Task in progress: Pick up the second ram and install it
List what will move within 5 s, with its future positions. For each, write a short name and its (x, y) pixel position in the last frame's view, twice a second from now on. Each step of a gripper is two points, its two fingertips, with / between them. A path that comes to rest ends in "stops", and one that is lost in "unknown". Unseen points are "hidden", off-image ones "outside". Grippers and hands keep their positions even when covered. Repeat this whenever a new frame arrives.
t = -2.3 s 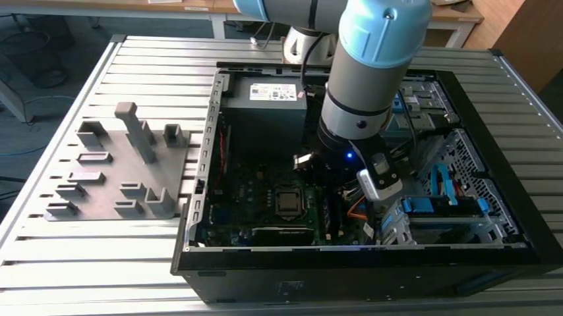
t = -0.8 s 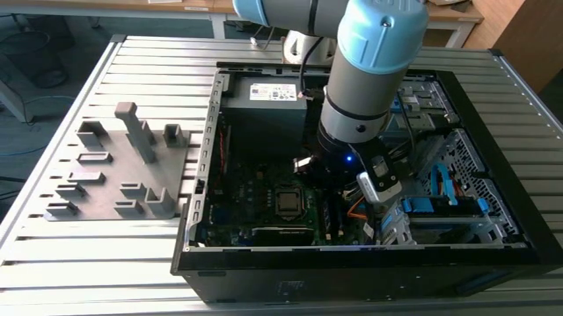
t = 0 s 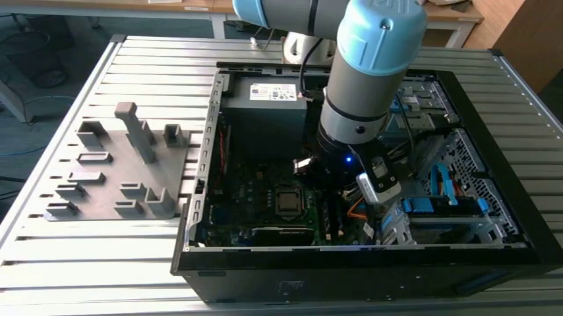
gripper: (325, 198)/(323, 198) (326, 198)/(322, 198) (328, 197)/(322, 197) (330, 191)/(323, 191) (332, 184)/(326, 184) (329, 179)/(329, 179) (328, 173)/(328, 173) stops

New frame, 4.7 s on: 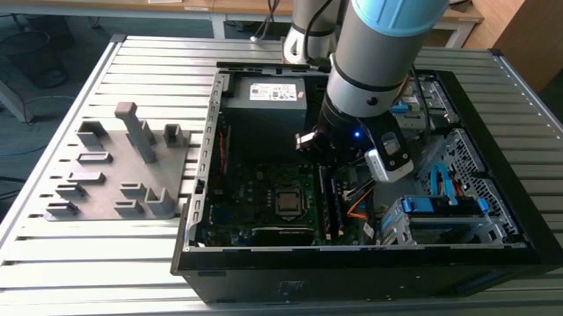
gripper: (328, 174)/(328, 174) (326, 174)/(326, 174) (324, 169)/(324, 169) (323, 171)/(323, 171) (323, 173)/(323, 173) (323, 174)/(322, 174) (323, 173)/(323, 173) (324, 173)/(324, 173) (325, 182)/(325, 182) (326, 192)/(326, 192) (328, 201)/(327, 201)

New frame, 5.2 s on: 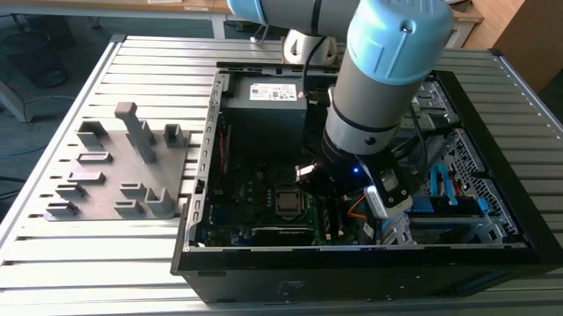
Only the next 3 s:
gripper: (328, 204)/(328, 204) (328, 207)/(328, 207) (327, 208)/(327, 208) (328, 206)/(328, 206) (328, 200)/(328, 200) (327, 189)/(327, 189) (326, 185)/(326, 185)

